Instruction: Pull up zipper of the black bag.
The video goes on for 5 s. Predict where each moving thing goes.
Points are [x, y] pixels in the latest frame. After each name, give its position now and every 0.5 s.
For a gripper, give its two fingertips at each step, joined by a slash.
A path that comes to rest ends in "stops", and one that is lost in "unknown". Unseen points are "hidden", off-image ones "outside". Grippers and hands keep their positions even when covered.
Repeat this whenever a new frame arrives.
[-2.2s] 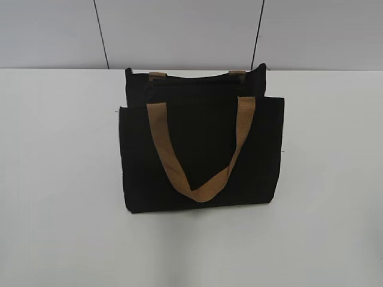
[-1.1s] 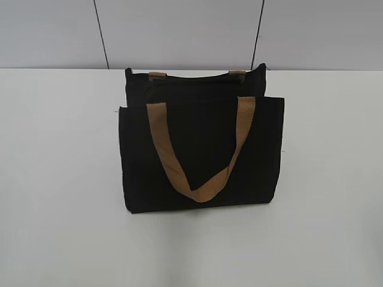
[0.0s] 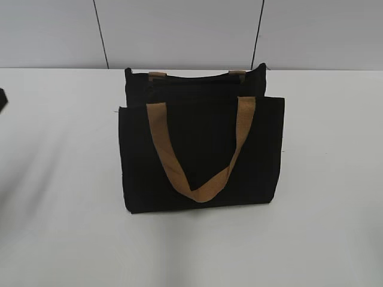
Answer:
metal zipper pull with ring: hidden hidden hidden hidden hidden [115, 91] [118, 90] [122, 89] stops
robot's left gripper: outside/[2, 98] [92, 130]/[101, 143] [134, 140]/[140, 153] [142, 141]/[143, 142] [139, 130]/[139, 131] [110, 83]/[111, 83] [101, 69]/[102, 69] [103, 71]/[104, 72] [103, 63]/[104, 63] [101, 55]/[102, 56] [104, 52]/[105, 52]
robot's right gripper: outside outside outside outside outside outside outside outside [373, 110]/outside [158, 76]/[198, 77] [106, 82]/[135, 86]

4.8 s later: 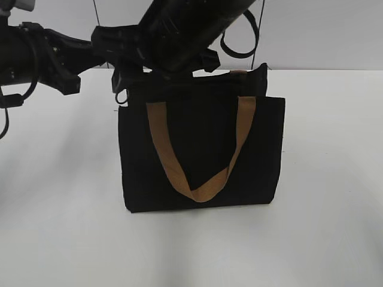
metal zipper pull with ring: [121, 88] [125, 89] [128, 89] hidden [126, 86] [127, 86] hidden hidden hidden [131, 81] [137, 62]
robot's left gripper: [104, 52]/[104, 53] [104, 50]/[105, 50] [104, 44]/[105, 45] [105, 43]/[106, 43] [106, 42]/[106, 42] [107, 40]/[108, 40] [107, 39]/[108, 40] [107, 39]/[108, 40] [105, 69]/[105, 69] [91, 86]/[92, 87] [83, 89]/[84, 90]
robot's right gripper: [115, 87]/[144, 89] [102, 87]/[131, 91] [104, 93]/[132, 97] [124, 89]/[139, 90] [128, 87]/[128, 87] [117, 93]/[135, 95] [114, 92]/[140, 94] [130, 97]/[130, 97] [110, 99]/[110, 99] [134, 92]/[134, 92] [146, 59]/[146, 59]

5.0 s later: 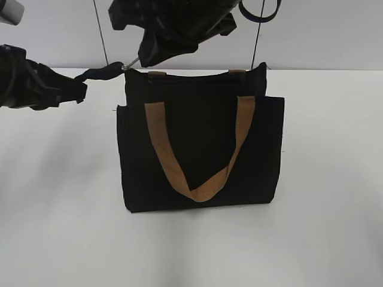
metal zipper pull with ring: [137, 60] [174, 77] [240, 70] [244, 81] [243, 88] stops
robot's left gripper: [82, 89]/[83, 89] [71, 100]/[72, 101] [72, 101]/[73, 101] [54, 94]/[82, 103] [33, 52]/[70, 62] [6, 98]/[46, 112] outside outside stops
robot's right gripper: [147, 59]/[147, 59] [187, 80]/[187, 80] [267, 69]/[267, 69] [260, 79]/[291, 57] [283, 40]/[322, 15] [323, 103]/[362, 75] outside outside stops

